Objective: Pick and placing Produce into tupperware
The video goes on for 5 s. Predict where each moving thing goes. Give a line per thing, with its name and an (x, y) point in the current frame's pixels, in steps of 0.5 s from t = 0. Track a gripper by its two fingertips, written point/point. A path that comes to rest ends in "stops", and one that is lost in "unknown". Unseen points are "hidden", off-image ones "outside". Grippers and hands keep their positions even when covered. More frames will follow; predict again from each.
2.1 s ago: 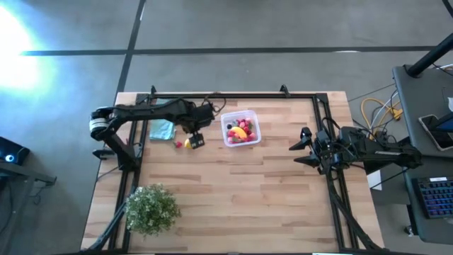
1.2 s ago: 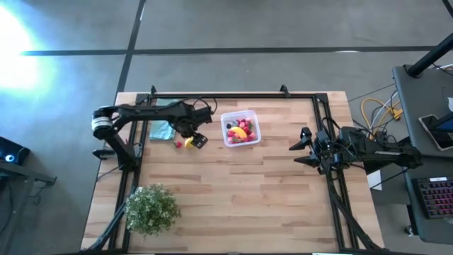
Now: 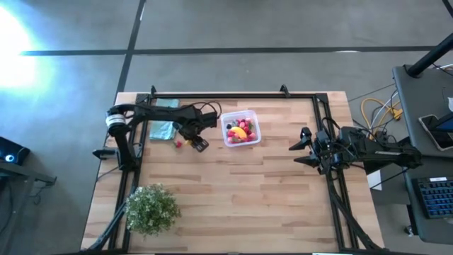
yellow lemon: (190, 142) (218, 135) (218, 134) hidden (219, 134) (219, 133) hidden hidden hidden (238, 122) (238, 122)
robot's left gripper: (192, 138)/(197, 144) (232, 109)/(236, 114) (211, 123)/(213, 130) (219, 126)/(218, 137) (224, 126)/(224, 137) (224, 129)/(224, 136) (218, 121)/(218, 129) (243, 110)/(243, 119) (241, 110)/(243, 122) (192, 107)/(199, 117) (178, 113)/(186, 122)

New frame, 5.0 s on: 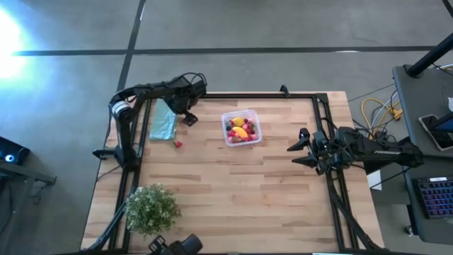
red strawberry: (181, 120) (181, 120) hidden hidden hidden (230, 125) (230, 125) (230, 125) (230, 125) (230, 125) hidden
robot's left gripper: (178, 113)/(186, 122) (182, 118)/(188, 126) (184, 119)/(187, 122) (232, 113)/(233, 117) (236, 114)/(241, 122) (187, 129)/(191, 139) (178, 138)/(181, 147) (177, 141)/(181, 150) (180, 142)/(182, 148) (199, 130)/(202, 135) (235, 116)/(237, 121)

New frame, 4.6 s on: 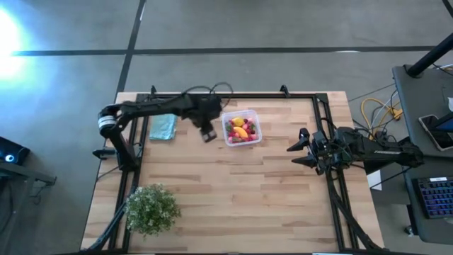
robot's left gripper: (208, 124)/(210, 128) (237, 119)/(239, 123) (237, 120)/(241, 127) (225, 100)/(231, 112) (200, 118)/(202, 129) (179, 126)/(176, 137) (159, 123)/(154, 137) (167, 129)/(162, 142) (174, 130)/(173, 141) (175, 131)/(174, 142) (178, 132)/(177, 143)

